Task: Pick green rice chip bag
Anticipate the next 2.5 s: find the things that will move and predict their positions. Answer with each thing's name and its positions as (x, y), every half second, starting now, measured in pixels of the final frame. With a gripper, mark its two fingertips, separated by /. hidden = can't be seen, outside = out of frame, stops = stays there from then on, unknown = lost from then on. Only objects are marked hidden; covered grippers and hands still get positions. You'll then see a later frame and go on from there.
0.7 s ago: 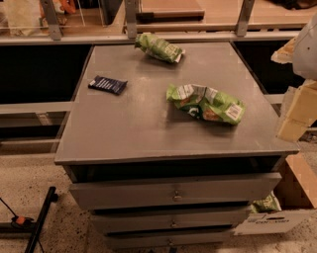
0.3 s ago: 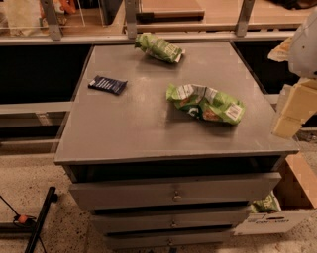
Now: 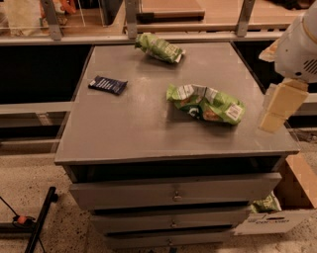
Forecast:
green rice chip bag: (206, 103) (206, 103) (205, 103) (205, 104) (204, 104) (208, 94)
robot gripper with beige fingers: (265, 130)/(260, 57) (233, 129)/(234, 62) (215, 122)/(216, 73) (203, 112)/(203, 86) (198, 107)/(198, 96) (206, 91)/(205, 82)

